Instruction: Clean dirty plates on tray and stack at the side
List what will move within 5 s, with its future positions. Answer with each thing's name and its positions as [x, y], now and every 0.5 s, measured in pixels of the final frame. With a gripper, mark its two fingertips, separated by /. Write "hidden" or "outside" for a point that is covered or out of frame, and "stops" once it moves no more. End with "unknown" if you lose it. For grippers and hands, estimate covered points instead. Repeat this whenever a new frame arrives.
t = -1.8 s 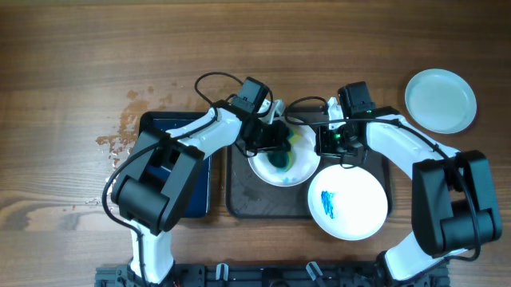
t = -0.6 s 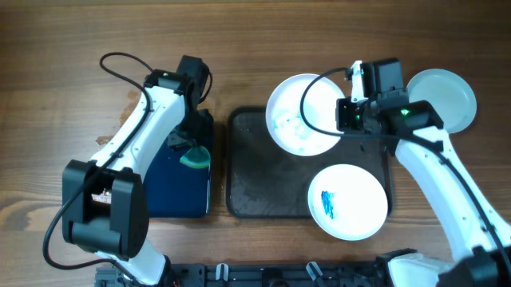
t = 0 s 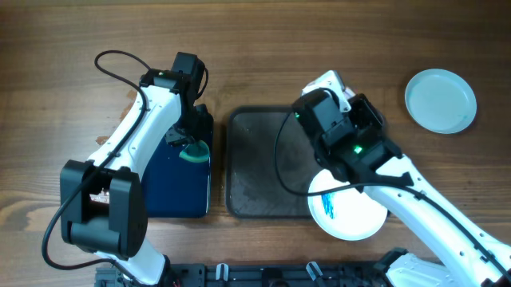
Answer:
white plate: [348, 110] [335, 96] [333, 92] [329, 102] [326, 112] [330, 109] [424, 105] [434, 101] [437, 101] [440, 100] [442, 100]
robot's right gripper: [360, 101]/[360, 100] [346, 77]/[346, 77] [342, 74]/[342, 74] [318, 102]/[319, 102] [370, 107]/[371, 106] [371, 111]/[372, 112] [452, 131]/[452, 131] [455, 129]/[455, 129] [461, 119]/[468, 143] [416, 96]/[433, 119] [348, 150]/[382, 172]

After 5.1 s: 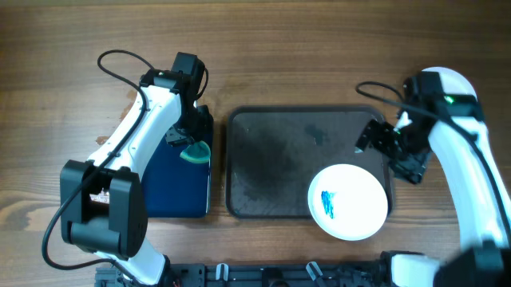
green and yellow sponge: [195, 147] [196, 144] [196, 145] [196, 145] [227, 140] [267, 140] [297, 149] [290, 154] [287, 154] stops
white plate: [347, 202] [347, 202] [347, 202] [336, 188] [323, 159] [313, 144] [313, 152] [313, 157] [308, 156] [306, 155] [304, 154]
robot's left gripper: [197, 140]/[197, 140] [197, 138]/[198, 138] [197, 138]/[198, 138] [199, 138]/[199, 138] [219, 136]/[219, 136] [287, 137]/[287, 137] [300, 149]/[300, 149] [285, 156]/[285, 156] stops
robot's right gripper: [358, 151]/[393, 175] [370, 198]/[394, 220] [357, 215]/[373, 234] [359, 217]/[360, 218] [353, 183]/[353, 183] [339, 166]/[339, 166] [335, 174]/[335, 174] [354, 171]/[354, 171] [315, 163]/[332, 167] [333, 155]/[346, 159] [336, 153]/[336, 154]

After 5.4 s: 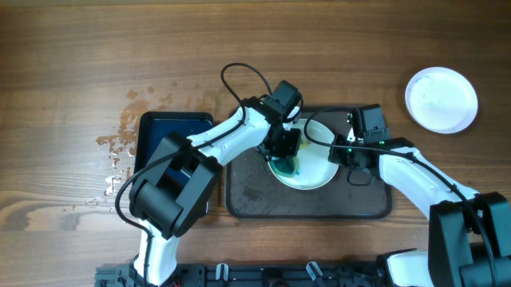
green and yellow sponge: [286, 156] [304, 159] [281, 150] [306, 163] [271, 135] [304, 161] [267, 150] [229, 139] [199, 131] stops
white plate: [303, 154] [298, 150] [297, 150] [295, 150] [293, 151] [293, 154] [299, 144] [305, 134] [312, 129] [322, 138] [327, 115]
robot's left gripper: [292, 156]/[292, 156] [311, 160]/[311, 160] [269, 144]/[269, 144] [319, 167]/[319, 167] [273, 136]/[273, 135] [310, 160]/[310, 160] [271, 139]/[271, 139] [268, 115]/[268, 115] [198, 125]/[198, 125] stops
robot's right gripper: [335, 154]/[336, 154] [330, 158]/[331, 159] [329, 159]/[329, 159] [329, 161]/[329, 161] [326, 162]/[327, 162] [327, 165]/[327, 165] [324, 165]/[325, 165] [326, 166]/[326, 166] [358, 126]/[359, 126] [347, 123]/[347, 122] [336, 86]/[336, 85]

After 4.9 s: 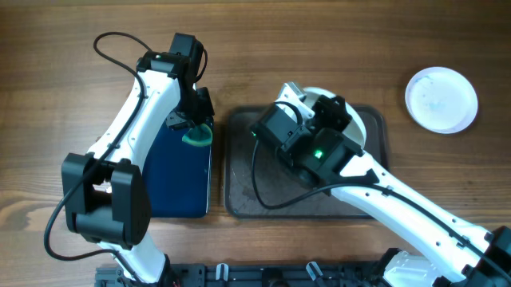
green and yellow sponge: [197, 130] [197, 130] [197, 130] [197, 130] [197, 130] [197, 130] [197, 131] [196, 132] [195, 134] [191, 142] [184, 157]
white plate: [331, 121] [319, 99] [336, 59] [312, 88] [326, 125] [343, 111] [357, 85] [391, 91] [426, 97] [442, 100] [442, 100]
robot's left gripper: [198, 123]/[198, 123] [198, 123]/[198, 123] [198, 123]/[198, 123] [198, 123]/[198, 123] [198, 123]/[198, 123] [198, 123]/[198, 123] [198, 123]/[198, 123] [198, 123]/[198, 123] [198, 123]/[198, 123] [176, 145]/[176, 145] [165, 171]/[200, 159]
robot's right gripper: [340, 101]/[340, 100] [319, 78]/[319, 78] [347, 51]/[347, 51] [335, 61]/[335, 60] [326, 118]/[327, 118] [343, 127]/[344, 127] [443, 123]/[443, 123] [457, 113]/[467, 142] [452, 85]/[470, 113] [419, 62]/[459, 79] [413, 67]/[454, 83]

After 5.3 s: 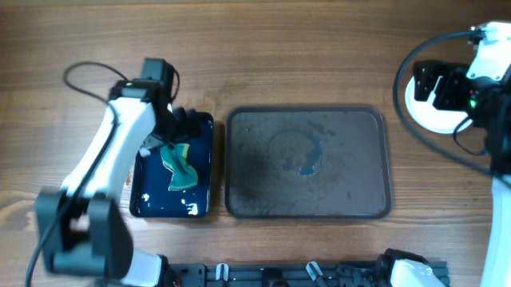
robot's left gripper: [159, 149]/[196, 137] [115, 147]/[168, 145] [109, 160]/[163, 160] [109, 160]/[163, 160] [101, 137]/[157, 139] [127, 139]/[175, 147] [126, 138]/[173, 146] [137, 150]/[178, 152] stops
robot's right gripper: [416, 66]/[464, 69] [433, 122]/outside [413, 155]/[479, 137] [413, 155]/[479, 137] [413, 155]/[479, 138] [413, 155]/[478, 137] [413, 155]/[478, 137] [413, 155]/[478, 137] [413, 155]/[478, 137] [413, 155]/[478, 137] [404, 158]/[468, 136]

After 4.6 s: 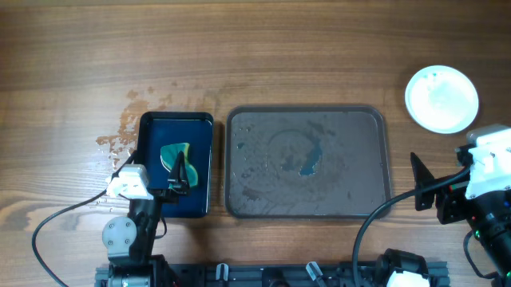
robot's right gripper: [413, 155]/[478, 137] [392, 157]/[453, 127] [336, 168]/[377, 135] [354, 150]/[401, 135] [364, 148]/[406, 145] stops

